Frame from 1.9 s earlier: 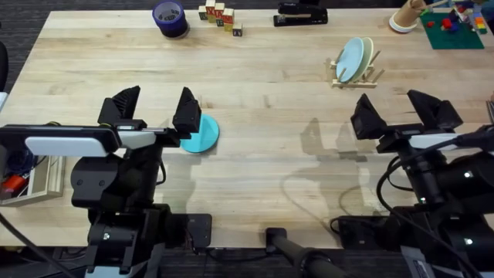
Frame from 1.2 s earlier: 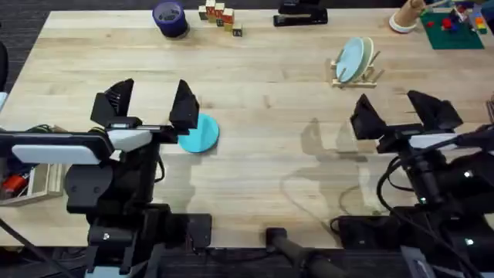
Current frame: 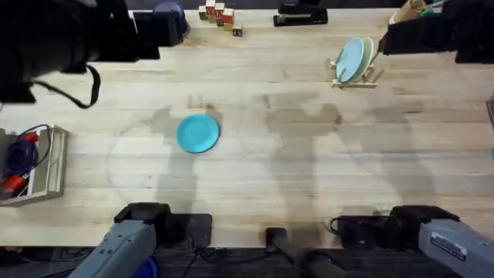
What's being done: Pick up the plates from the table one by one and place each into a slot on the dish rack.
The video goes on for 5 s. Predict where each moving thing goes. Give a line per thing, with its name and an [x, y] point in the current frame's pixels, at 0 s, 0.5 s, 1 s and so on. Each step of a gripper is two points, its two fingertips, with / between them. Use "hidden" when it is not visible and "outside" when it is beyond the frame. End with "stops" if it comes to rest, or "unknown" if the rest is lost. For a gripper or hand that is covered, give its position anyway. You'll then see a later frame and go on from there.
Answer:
robot's left gripper: [108, 24]/[164, 24] [120, 23]/[173, 23] [129, 53]/[178, 53] [142, 59]/[159, 59] [150, 60]/[151, 60] [155, 63]/[155, 63] [151, 67]/[151, 67] [162, 71]/[162, 71] [164, 81]/[164, 81] [167, 93]/[167, 93] [165, 97]/[165, 97]

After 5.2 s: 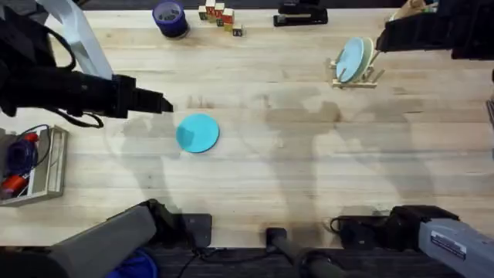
robot's left gripper: [169, 105]/[169, 105] [175, 115]/[175, 115] [181, 122]/[181, 122] [180, 124]/[180, 124] [183, 128]/[183, 128] [188, 131]/[188, 131] stops
robot's right gripper: [382, 45]/[428, 45] [382, 44]/[428, 45] [382, 44]/[429, 44] [382, 44]/[429, 44] [383, 41]/[429, 42] [383, 41]/[429, 42] [375, 38]/[417, 40] [308, 61]/[338, 65] [264, 83]/[296, 96] [250, 87]/[279, 102] [224, 90]/[256, 99]

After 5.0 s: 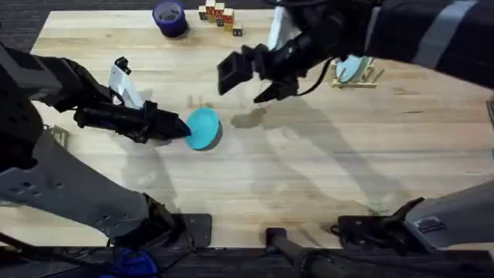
robot's right gripper: [224, 90]/[256, 99] [204, 100]/[238, 102] [202, 111]/[234, 113] [188, 109]/[221, 114] [189, 117]/[220, 122] [193, 118]/[222, 125] [186, 122]/[216, 129] [190, 122]/[213, 129] [195, 126]/[210, 130] [200, 127]/[208, 129] [204, 127]/[205, 127]

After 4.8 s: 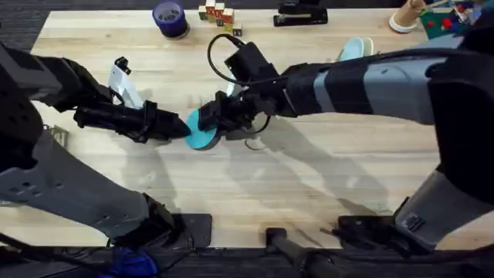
teal plate: [201, 129] [201, 128] [201, 124] [209, 115] [209, 114] [240, 91] [303, 60] [366, 28] [421, 12] [443, 15] [440, 12]
robot's left gripper: [188, 131]/[188, 131] [188, 131]/[188, 131] [182, 125]/[182, 125] [164, 100]/[164, 100] [130, 34]/[130, 34] [100, 33]/[144, 38] stops
robot's right gripper: [202, 127]/[207, 128] [204, 127]/[205, 127] [207, 123]/[207, 123] [213, 115]/[213, 115] [213, 114]/[213, 114] [244, 92]/[244, 92] [298, 51]/[298, 51] [366, 19]/[366, 19] outside [455, 3]/[455, 3] [455, 2]/[455, 2]

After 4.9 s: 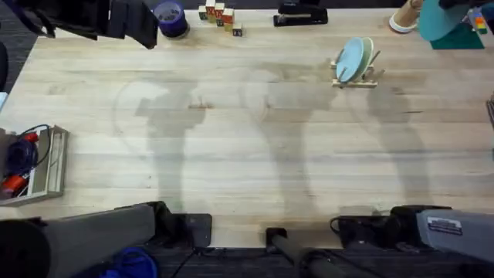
teal plate: [442, 15] [435, 4] [423, 10] [414, 28] [402, 39] [396, 45] [392, 48] [388, 51] [385, 54] [383, 56] [379, 59]
robot's right gripper: [455, 3]/[455, 3] outside [431, 2]/[431, 2] [424, 24]/[424, 23] [408, 36]/[409, 36] [402, 42]/[402, 42] [392, 48]/[392, 48] [390, 49]/[391, 49] [390, 50]/[390, 50] [389, 50]/[389, 50] [383, 58]/[383, 58]

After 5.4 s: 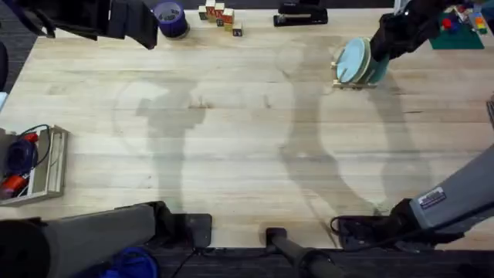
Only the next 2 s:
robot's right gripper: [381, 58]/[385, 58] [380, 58]/[386, 58] [381, 56]/[388, 55] [403, 24]/[411, 23] [408, 3]/outside

